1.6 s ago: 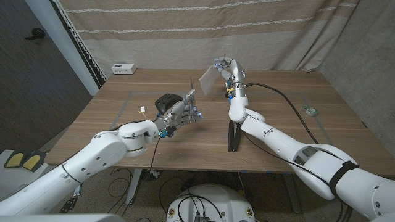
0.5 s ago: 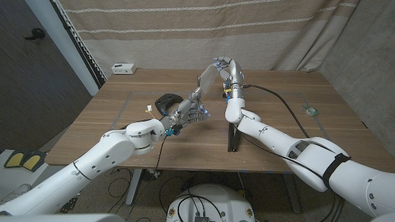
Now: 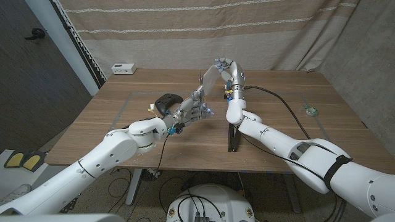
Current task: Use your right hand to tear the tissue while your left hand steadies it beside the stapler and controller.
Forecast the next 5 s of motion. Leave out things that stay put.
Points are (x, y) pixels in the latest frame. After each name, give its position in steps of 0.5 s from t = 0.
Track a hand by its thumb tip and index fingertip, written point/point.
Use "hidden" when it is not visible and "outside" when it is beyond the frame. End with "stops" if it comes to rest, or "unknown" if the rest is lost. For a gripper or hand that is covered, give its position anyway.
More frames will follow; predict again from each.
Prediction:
scissors: (202, 91) (204, 91) (207, 91) (208, 90) (209, 90) (210, 90) stops
left robot hand: (203, 86)/(206, 105) (205, 85)/(208, 104) (207, 85)/(210, 103) (208, 85)/(212, 103) (209, 85)/(212, 103) stops

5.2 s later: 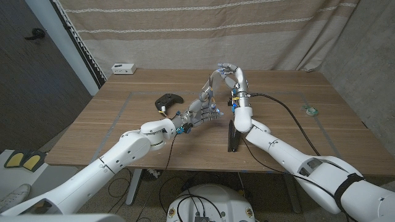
left robot hand: (210, 88)/(214, 105) (209, 89)/(214, 106) (208, 89)/(213, 105) (209, 89)/(213, 106) (210, 89)/(214, 106) (209, 89)/(214, 107) (209, 90)/(214, 107) (210, 91)/(213, 107) (212, 94)/(213, 108) (214, 98)/(214, 108) (214, 100)/(214, 109)

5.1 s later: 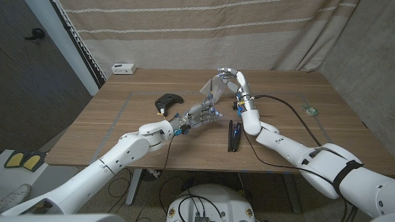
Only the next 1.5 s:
left robot hand: (214, 100)/(214, 109) (213, 100)/(211, 109) (210, 100)/(209, 110) (206, 101)/(205, 111)

